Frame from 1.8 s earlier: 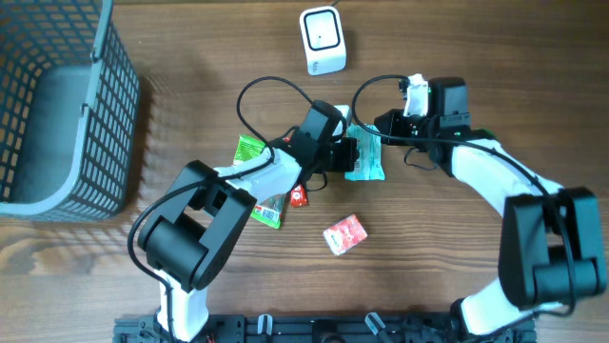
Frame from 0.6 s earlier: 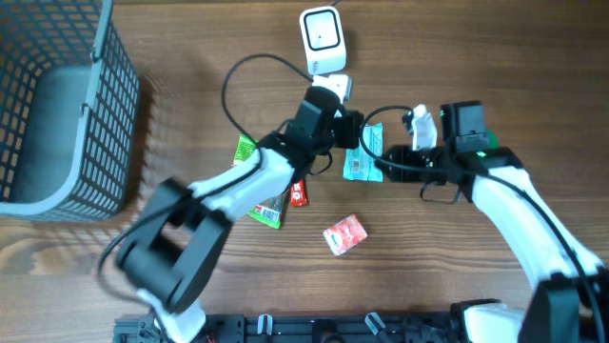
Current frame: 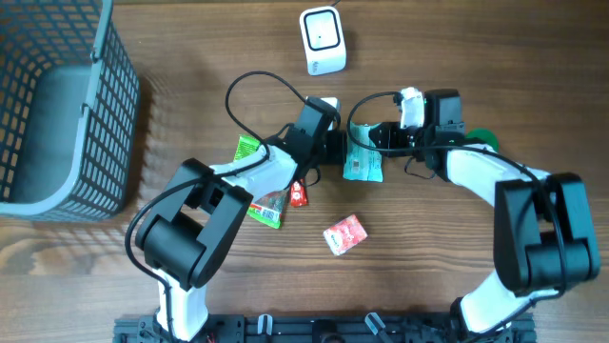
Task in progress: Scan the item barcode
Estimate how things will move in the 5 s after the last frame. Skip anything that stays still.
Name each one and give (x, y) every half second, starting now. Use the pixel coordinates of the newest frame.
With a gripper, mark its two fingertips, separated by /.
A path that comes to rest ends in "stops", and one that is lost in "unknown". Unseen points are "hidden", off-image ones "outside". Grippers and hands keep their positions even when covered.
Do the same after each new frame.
teal wipes packet: (364, 152) (366, 170) (368, 187) (372, 187) (370, 190) (373, 189) (378, 163) (383, 124) (403, 3) hidden (320, 17)
left gripper: (345, 139)/(344, 158) (346, 162)/(344, 179) (346, 184)/(344, 200) (352, 182)/(348, 197) (352, 148)/(351, 167) (358, 169)/(356, 185) (294, 108)/(295, 129) (216, 76)/(221, 101) (220, 76)/(226, 106) stops
right gripper: (369, 131)/(370, 142) (380, 151)/(380, 163) (391, 171)/(391, 185) (394, 179)/(394, 193) (389, 179)/(389, 191) (381, 180)/(381, 188) (388, 156)/(389, 165) (391, 119)/(392, 127) (413, 8)/(415, 21) outside (327, 11)/(333, 21)

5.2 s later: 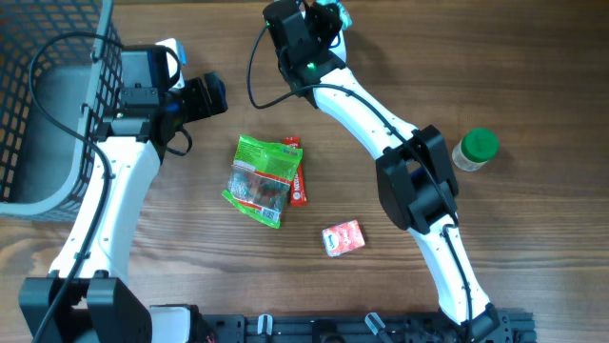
teal wipes packet: (320, 17) (312, 31) (372, 97) (415, 149) (410, 146) (409, 142) (420, 142) (454, 147) stops
jar with green lid: (475, 150) (475, 150) (475, 150) (475, 150) (475, 150) (475, 150) (479, 151) (493, 155) stops
right gripper: (327, 11)/(333, 21) (326, 24)/(333, 34) (380, 85)/(388, 96) (420, 131)/(428, 143) (402, 135)/(405, 151) (384, 139)/(384, 157) (387, 121)/(387, 141) (414, 144)/(415, 163) (352, 220)/(360, 240) (334, 244)/(343, 262) (345, 232)/(352, 249)

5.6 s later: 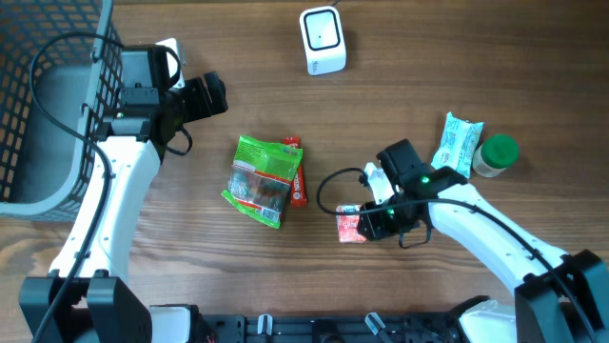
teal wipes packet: (458, 146) (458, 146) (458, 146) (458, 146) (458, 146) (458, 146) (458, 146) (458, 146) (458, 146) (469, 149) (474, 151)
small pink tissue pack: (351, 224) (360, 195) (369, 167) (376, 106) (381, 37) (384, 12) (386, 15) (407, 96) (420, 133) (439, 137) (444, 137)
jar with green lid: (496, 155) hidden hidden hidden (496, 155) hidden hidden (496, 155) (496, 155) hidden (514, 161)
right gripper: (359, 218)/(363, 232) (368, 190)/(370, 201) (377, 163)/(378, 170) (381, 104)/(382, 113) (384, 36)/(385, 49) (384, 10)/(385, 23) (382, 12)/(384, 24) (409, 80)/(411, 94) (395, 105)/(397, 124) (383, 115)/(382, 134) (298, 161)/(299, 180)

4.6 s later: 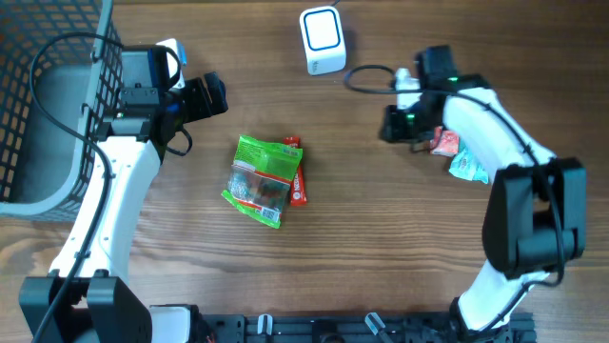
red stick sachet: (296, 171) (296, 171) (296, 171) (320, 166) (344, 161) (363, 156) (363, 158) (364, 158) (364, 158) (364, 158) (358, 164)
right gripper: (383, 118)/(382, 137) (277, 171)/(279, 191) (255, 183)/(262, 201) (290, 171)/(298, 188) (326, 159)/(334, 174) (353, 149)/(363, 163) (350, 146)/(363, 157) (344, 147)/(361, 155) (342, 148)/(360, 155) (343, 152)/(360, 159) (348, 154)/(357, 160)

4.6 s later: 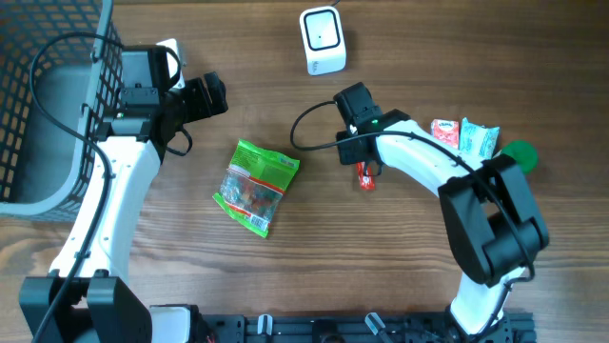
red stick sachet: (364, 158) (357, 166) (354, 170) (355, 170) (355, 170) (355, 170) (355, 170) (350, 169) (326, 167) (328, 134) (348, 34)
right gripper: (344, 153)/(361, 160) (349, 155)/(357, 160) (358, 150)/(360, 155) (349, 145)/(352, 154) (352, 148)/(354, 159) (359, 148)/(362, 160) (355, 166)/(361, 177) (348, 180)/(356, 190) (333, 182)/(337, 188) (337, 151)/(339, 157) (351, 51)/(355, 58)

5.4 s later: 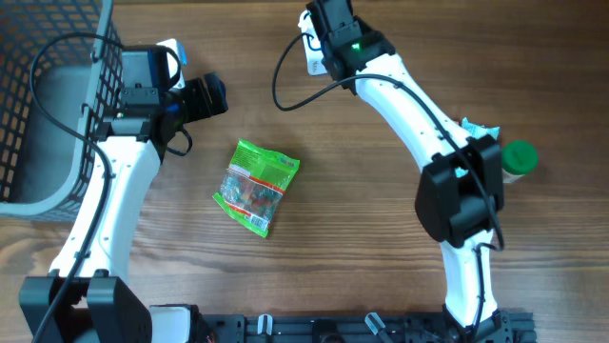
red stick sachet: hidden (338, 40) hidden (426, 148) (435, 149) (449, 150) stops
green snack bag: (256, 187) (256, 187) (256, 187) (256, 187) (256, 187) (256, 187) (256, 187) (261, 187) (284, 186) (306, 188) (324, 190)
left gripper: (220, 76)/(226, 106) (220, 76)/(226, 106) (220, 76)/(226, 106) (220, 76)/(226, 106) (220, 76)/(226, 106) (220, 76)/(226, 106) (217, 87)/(224, 116) (215, 140)/(224, 163) (262, 172)/(264, 195) (276, 171)/(277, 192) (287, 170)/(286, 190)
right gripper: (330, 22)/(338, 28) (342, 42)/(347, 49) (374, 52)/(383, 71) (407, 112)/(416, 131) (422, 144)/(425, 161) (431, 131)/(429, 154) (349, 141)/(347, 150) (312, 150)/(313, 160) (314, 150)/(315, 160) (321, 152)/(324, 165) (327, 154)/(332, 170)

